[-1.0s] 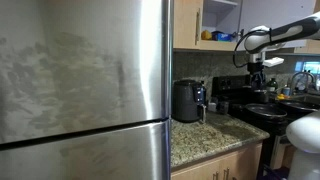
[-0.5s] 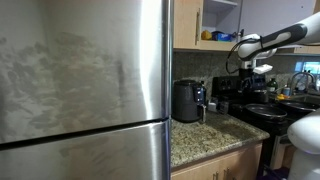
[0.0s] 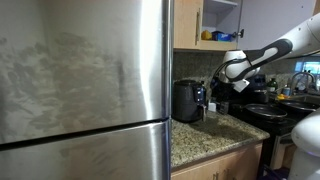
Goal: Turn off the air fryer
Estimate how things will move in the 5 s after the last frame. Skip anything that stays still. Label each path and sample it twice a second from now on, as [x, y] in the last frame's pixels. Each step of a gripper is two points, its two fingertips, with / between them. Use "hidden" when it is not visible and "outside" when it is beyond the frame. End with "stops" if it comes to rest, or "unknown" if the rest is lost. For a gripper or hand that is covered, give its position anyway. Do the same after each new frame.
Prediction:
gripper: [224, 101]/[218, 106] [216, 98]/[210, 103] [211, 99]/[206, 103] [208, 101]/[202, 105] [205, 100]/[199, 105] [204, 100]/[198, 105] [202, 100]/[196, 104] [202, 99]/[195, 103] [201, 100]/[194, 104] [197, 100]/[190, 104] [200, 102]/[193, 106]

